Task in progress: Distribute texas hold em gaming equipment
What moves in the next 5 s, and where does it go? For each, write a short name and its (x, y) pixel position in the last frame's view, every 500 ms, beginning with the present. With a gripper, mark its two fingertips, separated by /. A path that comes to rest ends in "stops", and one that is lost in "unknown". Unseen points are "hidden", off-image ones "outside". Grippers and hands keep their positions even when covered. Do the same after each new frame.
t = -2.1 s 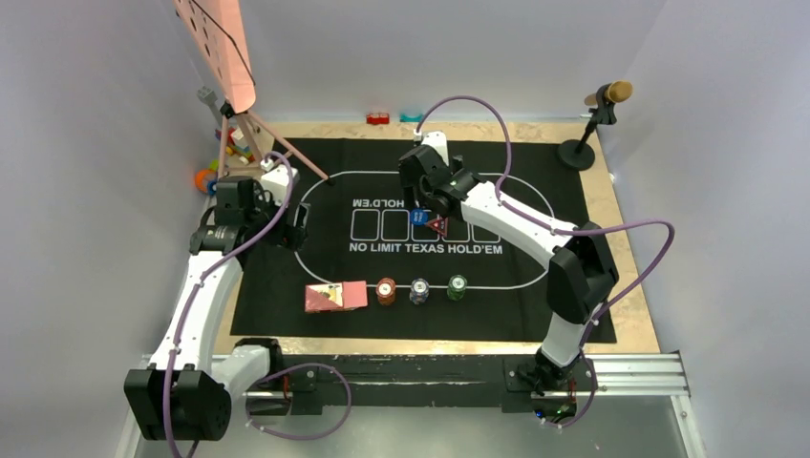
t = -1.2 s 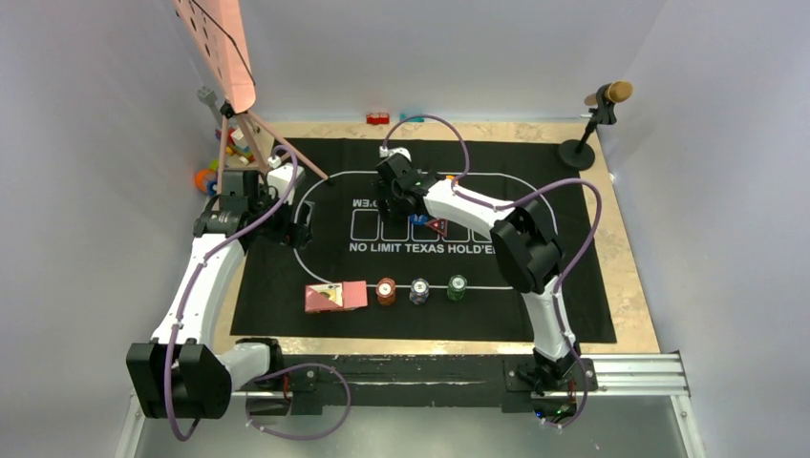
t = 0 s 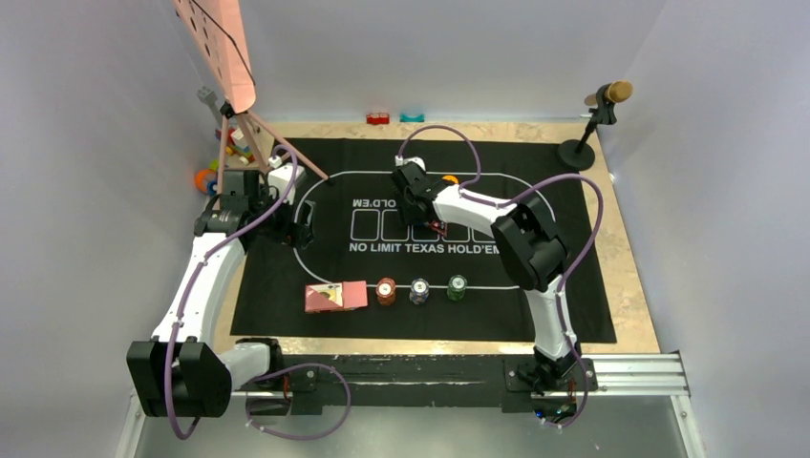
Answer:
blue round blind button: hidden hidden (419, 219) (417, 222) (396, 229) (352, 255) (392, 275) (403, 281) (404, 282) (400, 281) (388, 275)
right gripper: (406, 224)/(427, 226) (381, 230)/(401, 234) (405, 215)/(429, 219) (405, 222)/(426, 223) (386, 230)/(405, 228) (342, 250)/(360, 244) (374, 222)/(394, 221) (389, 244)/(408, 242) (395, 278)/(414, 274) (391, 281)/(412, 277) (387, 272)/(406, 267)

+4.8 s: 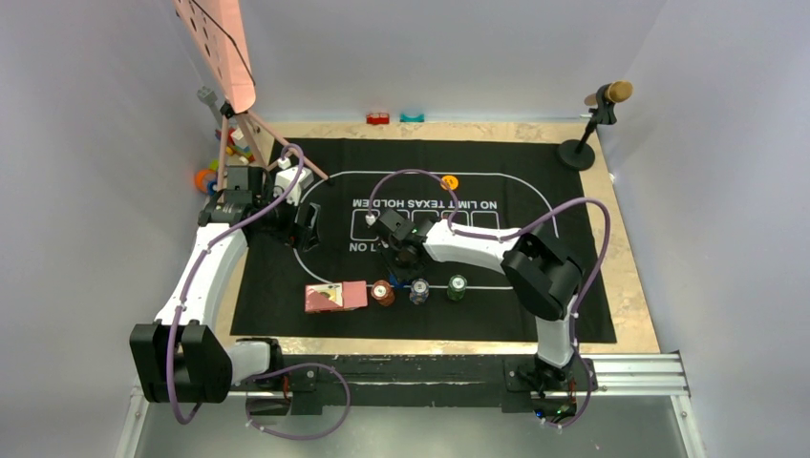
blue round blind button: (396, 277) (370, 271) (363, 266) (363, 266) (337, 260) (320, 257) stops
left gripper: (301, 252)/(318, 242) (300, 252)/(316, 242) (300, 252)/(316, 242) (299, 252)/(315, 242) (296, 253)/(314, 244) (298, 254)/(316, 245) (308, 262)/(326, 252) (317, 271)/(336, 260) (321, 274)/(340, 261) (320, 272)/(342, 254) (319, 270)/(344, 250)
right gripper: (394, 276)/(413, 272) (372, 265)/(391, 257) (372, 256)/(391, 249) (376, 270)/(395, 263) (345, 259)/(366, 253) (361, 227)/(382, 223) (423, 195)/(444, 194) (436, 194)/(457, 194) (436, 188)/(456, 188) (431, 199)/(453, 199) (424, 216)/(446, 216)

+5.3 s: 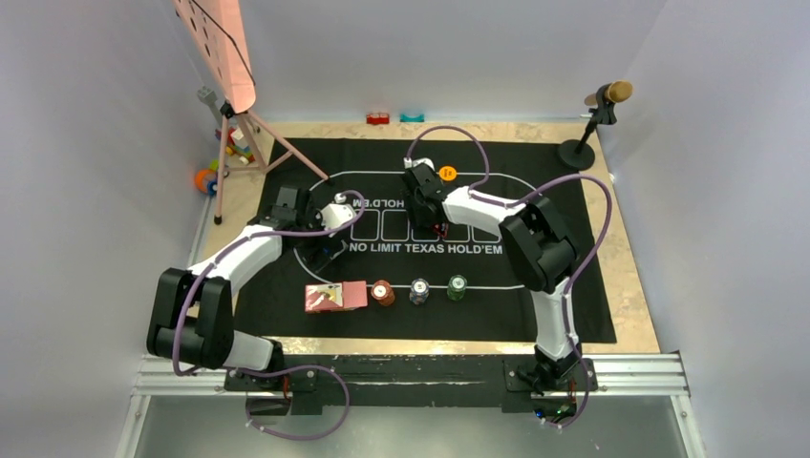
red and black triangular marker: (438, 226) (456, 239) (466, 247) (468, 249) (472, 251) (496, 253) (503, 253) hidden hidden hidden (504, 253)
left gripper: (319, 269)/(344, 249) (318, 268)/(343, 248) (318, 268)/(343, 248) (315, 268)/(342, 247) (312, 267)/(340, 245) (311, 267)/(339, 245) (311, 267)/(339, 245) (312, 264)/(342, 241) (317, 268)/(346, 244) (312, 267)/(339, 244) (301, 267)/(327, 244)
right gripper: (418, 230)/(440, 230) (441, 239)/(462, 237) (456, 239)/(476, 238) (451, 246)/(472, 245) (447, 253)/(470, 251) (473, 248)/(496, 246) (475, 236)/(496, 234) (421, 247)/(442, 247) (402, 259)/(424, 258) (386, 282)/(408, 276) (371, 302)/(394, 292)

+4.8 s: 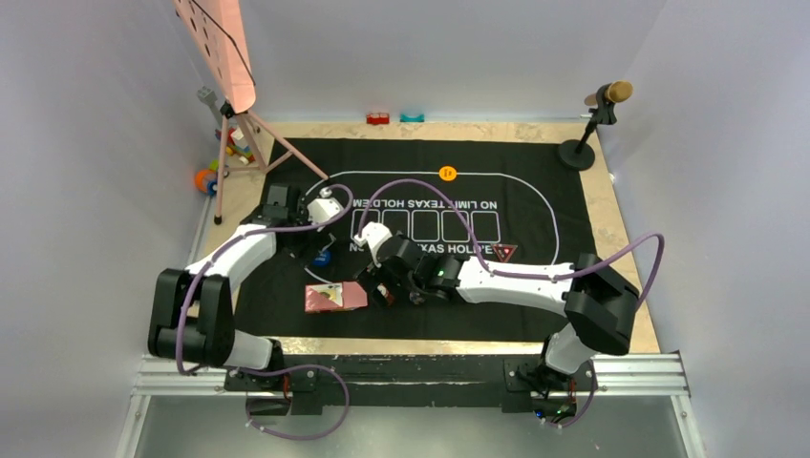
left gripper: (305, 264)/(332, 243) (292, 272)/(317, 247) (291, 271)/(313, 243) (290, 260)/(307, 240) (288, 247)/(303, 232) (288, 242)/(305, 227) (293, 245)/(308, 229) stops
right gripper: (372, 301)/(395, 291) (370, 304)/(391, 295) (373, 304)/(392, 295) (376, 300)/(394, 292) (373, 274)/(390, 267) (365, 238)/(382, 233) (360, 225)/(378, 221) (359, 218)/(377, 214) (360, 217)/(378, 213) (356, 221)/(374, 217) (339, 238)/(357, 233)

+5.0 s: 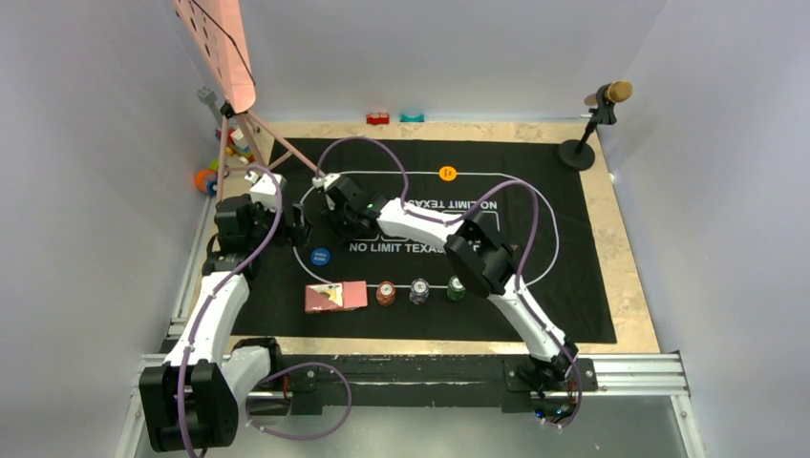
right gripper: (338, 239)/(356, 234) (328, 240)/(347, 234) (326, 241)/(349, 233) (334, 221)/(358, 216) (355, 270)/(377, 260) (376, 305)/(398, 290) (379, 306)/(398, 292) (380, 303)/(398, 292) (382, 292)/(399, 281) (385, 269)/(401, 259) (406, 235)/(424, 228)

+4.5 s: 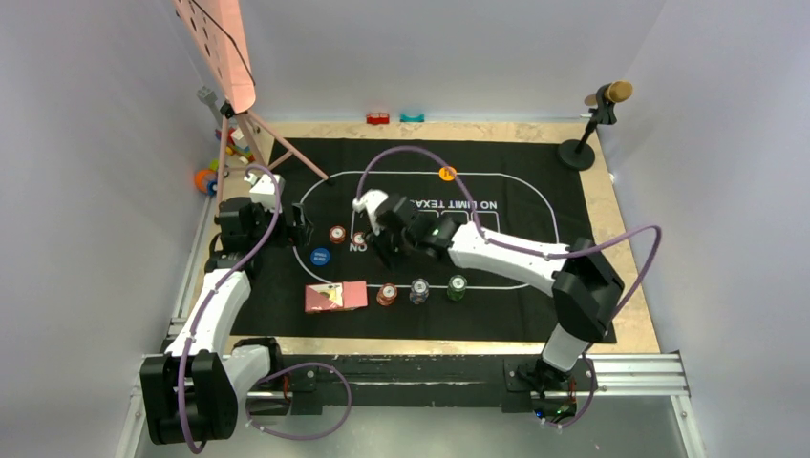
red poker chip: (389, 292) (389, 292) (389, 292) (389, 292) (389, 292) (389, 292) (389, 292) (389, 292) (390, 292) (402, 270) (472, 238)
right gripper: (385, 267)/(401, 257) (408, 232)/(426, 226) (432, 197)/(450, 195) (431, 192)/(454, 191) (422, 194)/(446, 192) (379, 252)/(402, 243) (373, 285)/(394, 274) (381, 300)/(400, 289) (383, 296)/(400, 287) (395, 275)/(411, 267) (463, 238)/(481, 236)

